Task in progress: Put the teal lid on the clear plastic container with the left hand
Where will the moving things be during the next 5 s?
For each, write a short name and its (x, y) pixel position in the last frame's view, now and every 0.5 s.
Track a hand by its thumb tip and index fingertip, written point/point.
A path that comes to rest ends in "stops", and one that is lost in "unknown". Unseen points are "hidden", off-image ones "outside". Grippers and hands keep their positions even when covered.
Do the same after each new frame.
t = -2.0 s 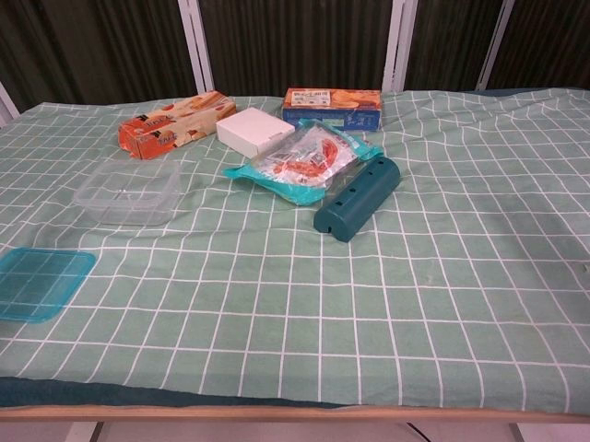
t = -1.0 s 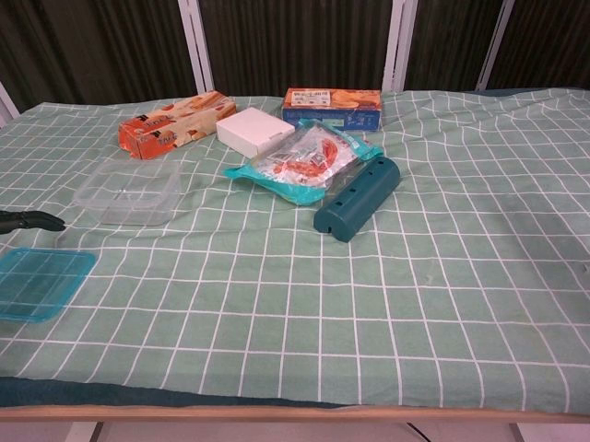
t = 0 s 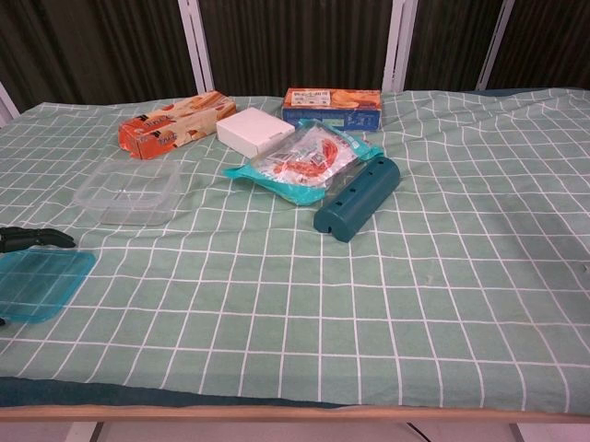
teal plastic lid: (32, 284) (33, 283) (33, 283) (31, 284) (22, 258) (43, 183) (89, 151) (110, 158) (115, 170) (120, 173) (123, 176)
left robot hand: (5, 322)/(76, 245) (10, 320)/(80, 246) (14, 322)/(81, 250) (15, 322)/(77, 249) (2, 299)/(66, 222) (26, 222)/(85, 147) (84, 180)/(129, 124) (106, 187)/(146, 136) (110, 200)/(151, 150) (116, 202)/(156, 151) (119, 203)/(158, 153)

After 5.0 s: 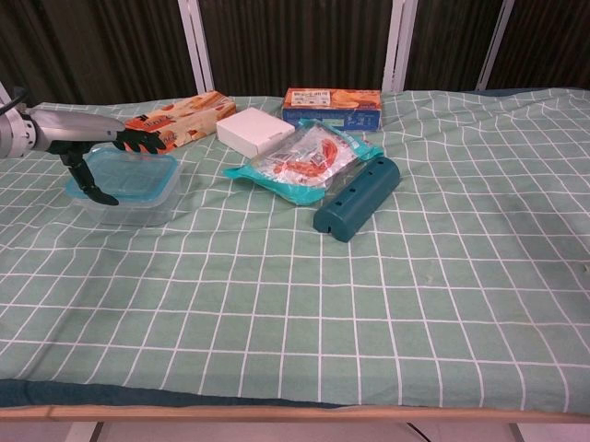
left robot hand: (119, 203)/(158, 153) (123, 204)/(162, 154) (123, 202)/(152, 168) (119, 206)/(150, 170) (114, 213)/(148, 173) (110, 216)/(150, 168) (109, 210)/(156, 154) (94, 225)/(131, 182) (91, 235)/(125, 195) (92, 240)/(126, 201) (91, 232)/(121, 194)

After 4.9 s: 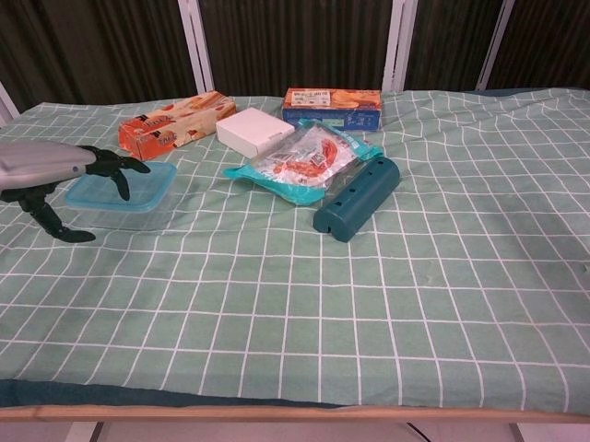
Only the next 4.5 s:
left robot hand: (96, 238)/(127, 200) (69, 208)/(97, 171) (61, 225)/(86, 191) (65, 230)/(90, 196) (66, 231)/(90, 197) (70, 233)/(90, 201) (73, 234)/(90, 206) (77, 232)/(88, 210) outside outside

